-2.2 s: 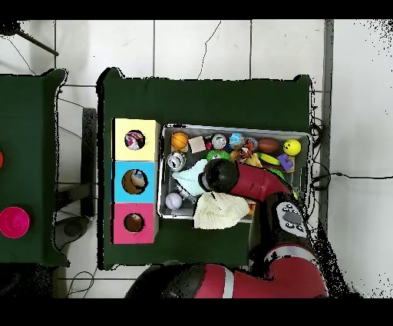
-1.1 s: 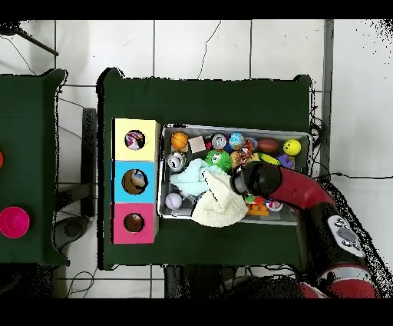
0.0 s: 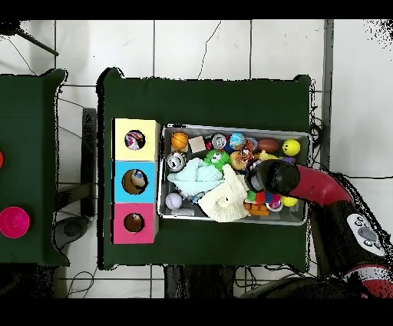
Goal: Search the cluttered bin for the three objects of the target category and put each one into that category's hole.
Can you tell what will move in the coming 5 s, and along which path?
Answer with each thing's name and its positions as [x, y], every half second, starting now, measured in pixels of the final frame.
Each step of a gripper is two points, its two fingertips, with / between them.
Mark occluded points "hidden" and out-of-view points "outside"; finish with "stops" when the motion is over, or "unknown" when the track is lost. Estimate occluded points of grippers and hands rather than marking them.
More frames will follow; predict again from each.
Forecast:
cream knitted hat: [225, 197] [225, 197] [227, 196] [226, 196] [225, 196] [224, 195] [222, 194] [219, 194] [214, 193] [208, 190] [211, 191]
light blue knitted hat: [196, 177] [196, 177] [196, 177] [196, 177] [196, 176] [194, 176] [191, 175] [189, 174] [185, 173] stops
green spiky ball: [217, 161] [217, 161] [217, 161] [217, 161] [217, 160] [215, 160] [210, 159] [209, 159] [205, 158] stops
gripper: [256, 173]/[256, 173] [253, 177]/[253, 177] [265, 183]/[265, 183] [284, 185]/[284, 185] [274, 187]/[274, 187] [244, 180]/[244, 180] [235, 183]/[235, 183] [231, 182]/[231, 182] [218, 180]/[218, 180] [208, 177]/[208, 177] [217, 178]/[217, 178]

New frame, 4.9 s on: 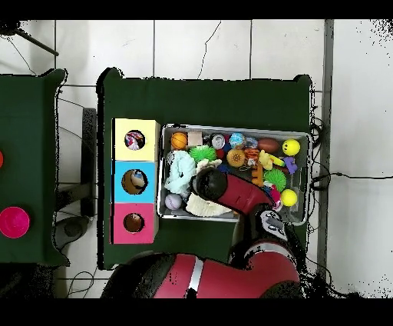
cream knitted hat: [209, 191] [216, 191] [218, 191] [218, 191] [217, 190] [217, 190] [217, 187] [218, 185] [219, 184] stops
gripper: [212, 179]/[212, 179] [221, 177]/[221, 177] [236, 180]/[236, 180] [235, 182]/[235, 182] [220, 179]/[220, 179] [201, 173]/[201, 173] [200, 175]/[200, 175] [197, 179]/[197, 179] [190, 187]/[190, 187] [191, 196]/[191, 196] [195, 202]/[195, 202]

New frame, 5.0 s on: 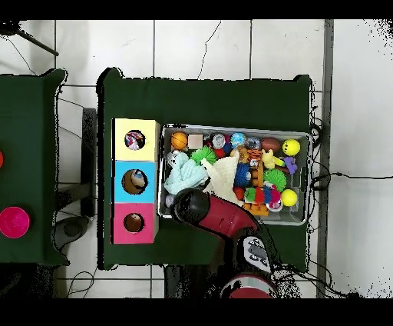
gripper: [195, 203]/[195, 203] [194, 207]/[194, 207] [190, 201]/[193, 205] [190, 197]/[195, 206] [194, 198]/[199, 207] [198, 197]/[204, 207] [206, 196]/[207, 198] [207, 195]/[207, 195] [206, 198]/[206, 198] [203, 195]/[203, 195] [200, 184]/[200, 184]

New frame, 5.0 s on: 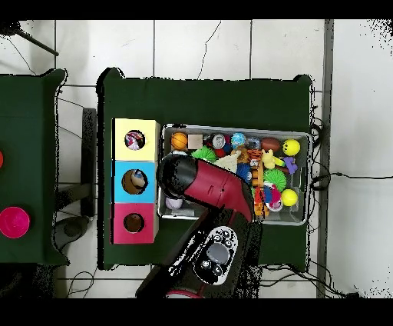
gripper: [200, 184]/[200, 184] [195, 183]/[195, 183] [181, 190]/[181, 190] [184, 179]/[184, 179] [217, 164]/[217, 164] [230, 169]/[230, 169] [224, 161]/[228, 172] [220, 159]/[225, 170] [209, 164]/[214, 176] [196, 187]/[201, 199] [201, 193]/[205, 205]

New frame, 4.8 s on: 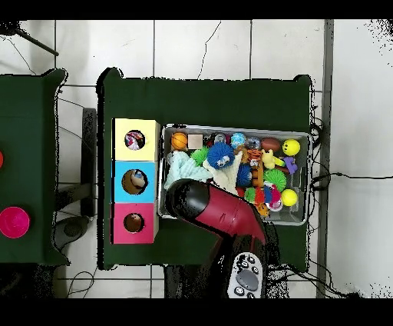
gripper: [197, 194]/[201, 206] [203, 194]/[208, 205] [201, 192]/[205, 203] [194, 195]/[199, 206] [199, 190]/[204, 200] [203, 191]/[205, 195] [203, 191]/[203, 191] [204, 191]/[204, 191] [204, 188]/[204, 188] [207, 176]/[207, 176] [207, 169]/[207, 169]

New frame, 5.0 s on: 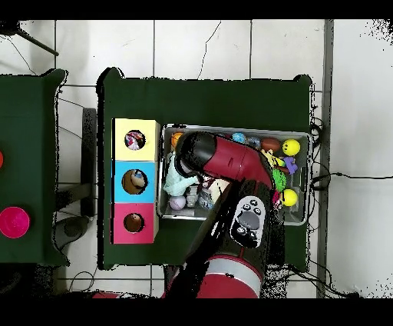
gripper: [207, 169]/[207, 169] [209, 157]/[214, 168] [208, 160]/[214, 171] [200, 173]/[206, 184] [208, 182]/[213, 193] [213, 193]/[218, 204] [200, 206]/[206, 216] [194, 212]/[200, 222] [205, 209]/[211, 218] [207, 209]/[213, 219] [204, 210]/[210, 219]

